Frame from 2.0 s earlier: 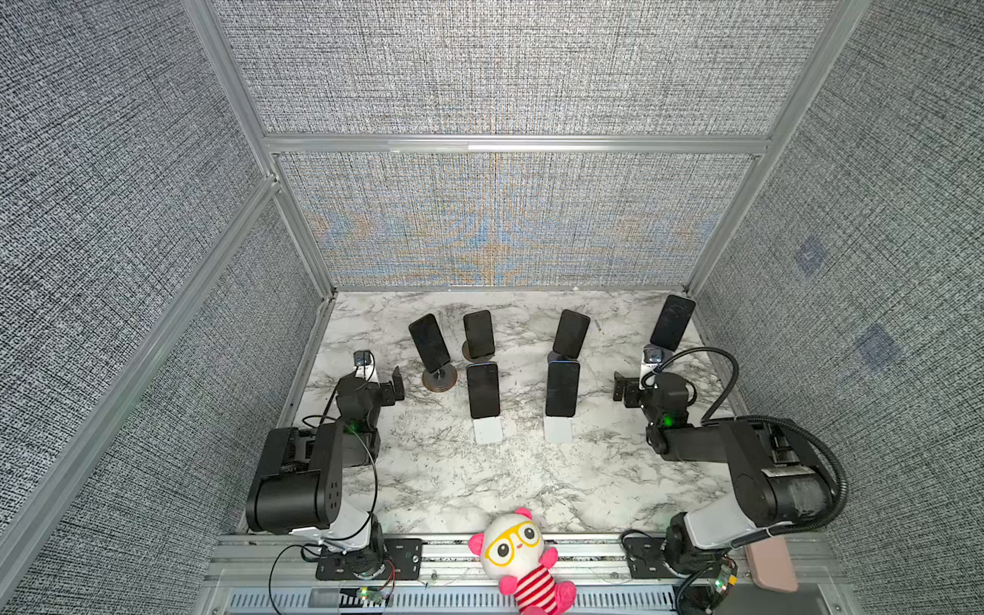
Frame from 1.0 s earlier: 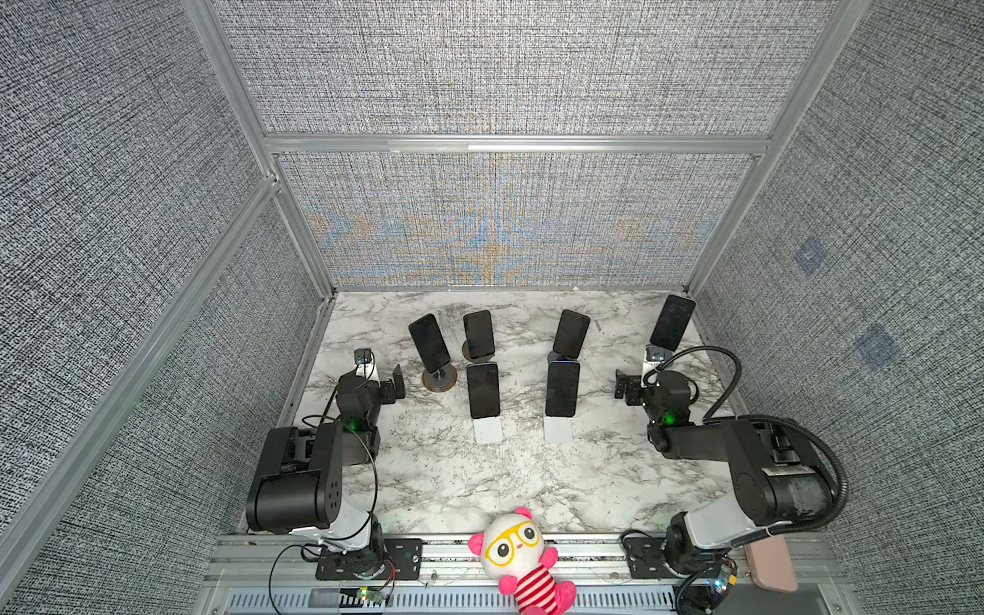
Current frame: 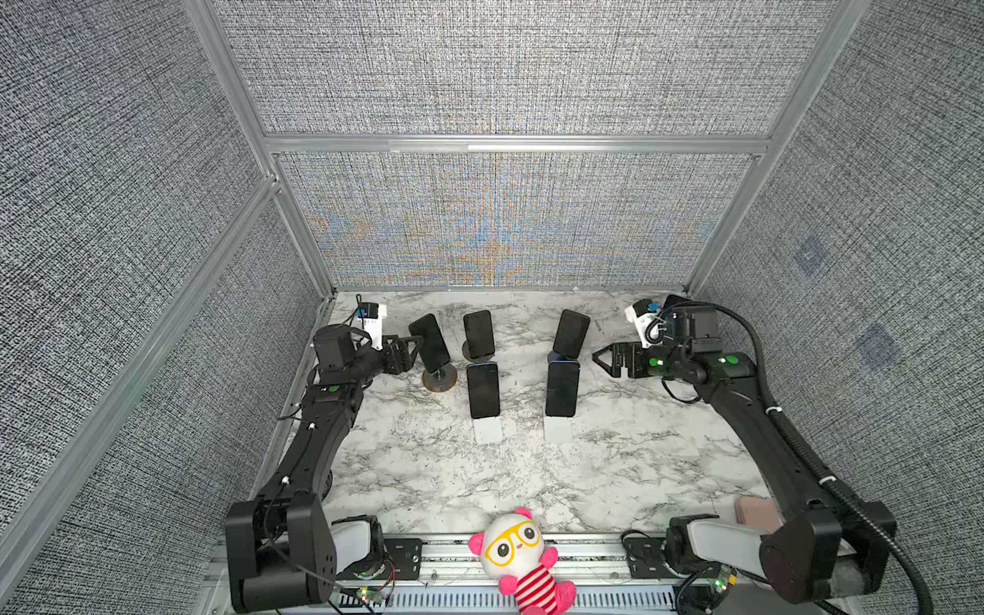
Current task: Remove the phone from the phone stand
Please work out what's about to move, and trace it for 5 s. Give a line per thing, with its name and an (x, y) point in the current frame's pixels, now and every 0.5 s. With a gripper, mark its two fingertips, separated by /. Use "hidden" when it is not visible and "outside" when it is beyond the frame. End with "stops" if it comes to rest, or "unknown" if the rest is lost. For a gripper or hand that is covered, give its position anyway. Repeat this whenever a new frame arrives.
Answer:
black phone: (429, 341) (432, 340) (432, 340) (429, 333) (424, 312) (452, 322) (484, 331) (494, 332) (497, 334) (499, 333) (511, 331)
robot's left gripper: (399, 338)/(421, 339) (416, 335)/(426, 335) (418, 334)/(430, 334) (422, 332)/(423, 332) (413, 307)/(415, 307) (441, 315)/(443, 315) (481, 325)/(483, 325) (491, 324)/(492, 323) stops
robot's right gripper: (594, 357)/(623, 354) (590, 364)/(614, 360) (589, 367)/(612, 363) (589, 371)/(613, 367) (591, 364)/(617, 357) (544, 363)/(569, 337) (498, 359)/(525, 331) (489, 358)/(518, 336) (486, 359)/(514, 339) (493, 350)/(514, 337) (496, 348)/(516, 336)

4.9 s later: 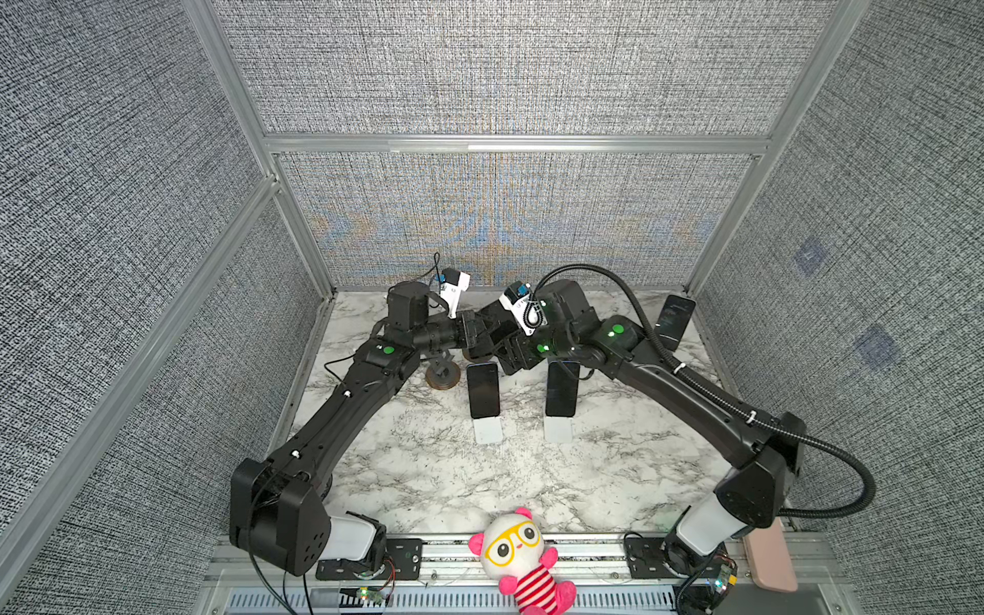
black phone: (501, 332) (548, 324) (597, 346) (621, 389) (603, 398) stops
robot's left gripper: (496, 322)/(497, 322) (491, 319)/(504, 318) (482, 318)/(500, 321) (473, 336)/(492, 342) (468, 347)/(490, 353) (464, 350)/(489, 356) (460, 352)/(489, 361) (464, 356)/(491, 368) (469, 361)/(492, 374) (477, 369)/(484, 374) (482, 373)/(483, 374)
robot's right gripper: (495, 349)/(515, 336) (509, 341)/(530, 329) (598, 352)/(624, 348) (606, 401)/(631, 401) (591, 404)/(614, 403) (587, 404)/(610, 404) (586, 404)/(613, 404) (587, 392)/(618, 394) (602, 373)/(634, 377) stops

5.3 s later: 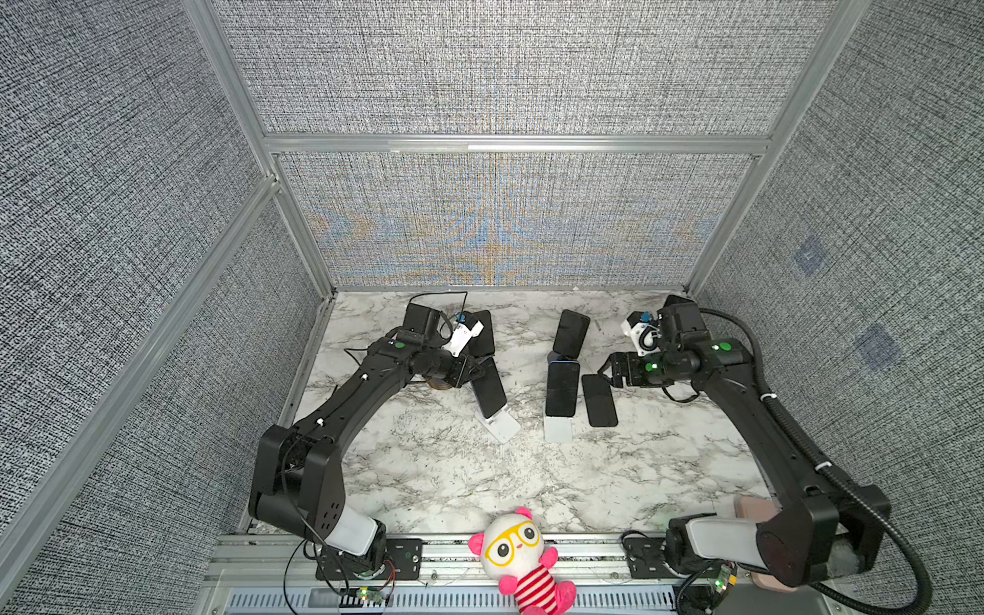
black phone: (487, 389) (495, 371) (502, 364) (506, 360) (506, 360) (506, 360) (511, 357) (556, 348) (618, 351) (626, 375) (632, 394)
robot's left gripper: (481, 370)/(482, 371) (485, 355)/(487, 356) (495, 343)/(496, 343) (495, 345)/(497, 345) (495, 346)/(496, 345) (495, 344)/(496, 344) (495, 341)/(498, 341) (480, 335)/(494, 335) (470, 357)/(489, 360) (478, 375)/(498, 379) (483, 382)/(501, 386)
robot's right gripper: (600, 374)/(629, 374) (573, 374)/(601, 359) (514, 380)/(537, 352) (500, 383)/(521, 353) (500, 379)/(519, 355) (497, 375)/(515, 353) (502, 371)/(518, 352) (537, 346)/(558, 330) (634, 365)/(660, 360) (630, 392)/(653, 391) (618, 399)/(641, 399)

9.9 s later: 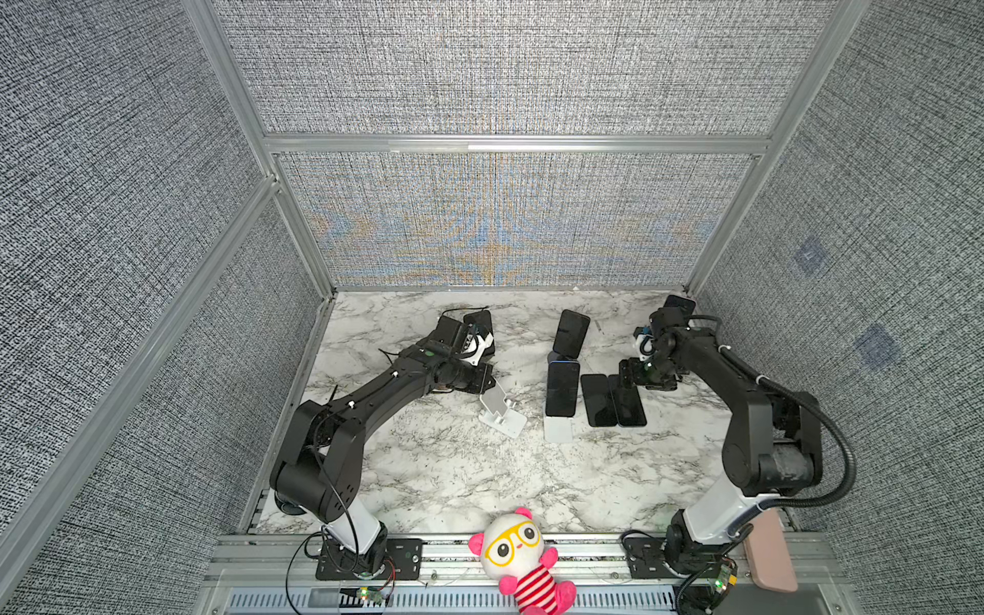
white phone stand: (501, 411) (490, 409) (438, 424) (436, 415) stops
robot's left gripper: (493, 384)/(494, 384) (481, 381)/(482, 381) (431, 398)/(432, 398) (422, 388)/(423, 388) (408, 377)/(433, 376) (483, 350)/(500, 360) (536, 345)/(546, 354) (548, 360)/(557, 369) (556, 365)/(561, 370) (557, 366)/(559, 367) (556, 353)/(558, 353)
robot's right gripper: (619, 385)/(647, 386) (619, 376)/(649, 377) (611, 370)/(639, 370) (597, 374)/(622, 371) (595, 379)/(624, 375) (603, 376)/(629, 375) (606, 378)/(633, 377) (606, 378)/(632, 378) (606, 380)/(632, 380) (606, 381)/(632, 381) (584, 393)/(611, 382)

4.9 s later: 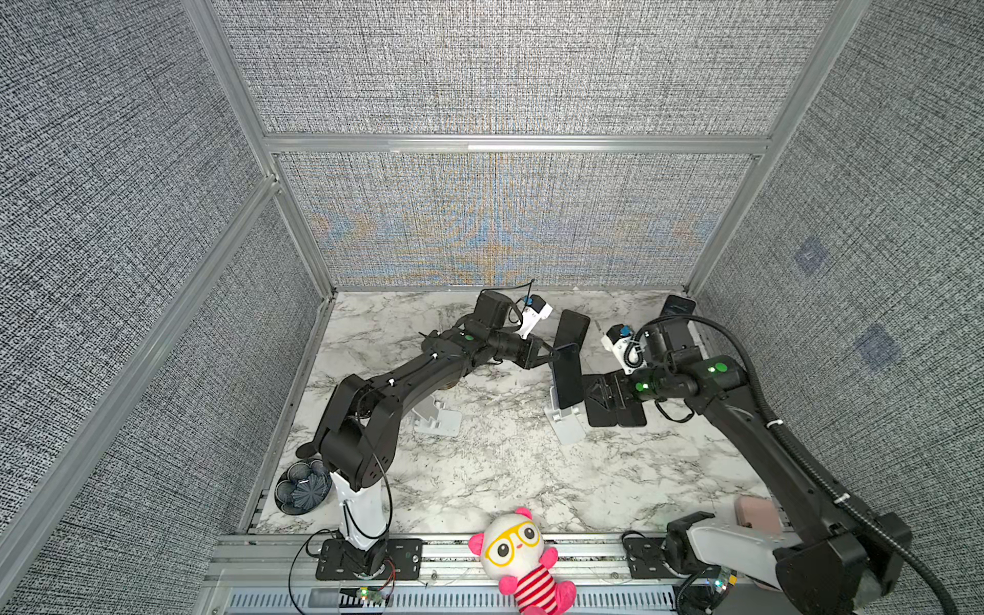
black phone with blue edge: (567, 377) (572, 374) (575, 372) (575, 372) (583, 371) (615, 371) (629, 372) (629, 372) (629, 372) (626, 376) (615, 387)
white phone stand: (566, 414) (566, 414) (566, 414) (566, 414) (566, 414) (566, 414) (566, 414) (566, 410) (517, 354) (428, 305) (390, 311)
robot's left gripper: (557, 355)/(558, 355) (558, 350)/(560, 350) (560, 349)/(562, 349) (562, 349)/(563, 349) (560, 347)/(567, 348) (552, 356)/(568, 360) (553, 382)/(568, 389) (560, 387)/(560, 388) (529, 342)/(529, 343) (403, 280)/(404, 280) (380, 296)/(381, 296)
robot's right gripper: (589, 393)/(615, 384) (567, 387)/(594, 374) (561, 382)/(589, 369) (560, 376)/(585, 365) (568, 374)/(589, 365) (599, 373)/(623, 368) (615, 372)/(640, 369) (614, 372)/(638, 369) (614, 372)/(638, 369) (610, 374)/(634, 371) (599, 389)/(623, 384)

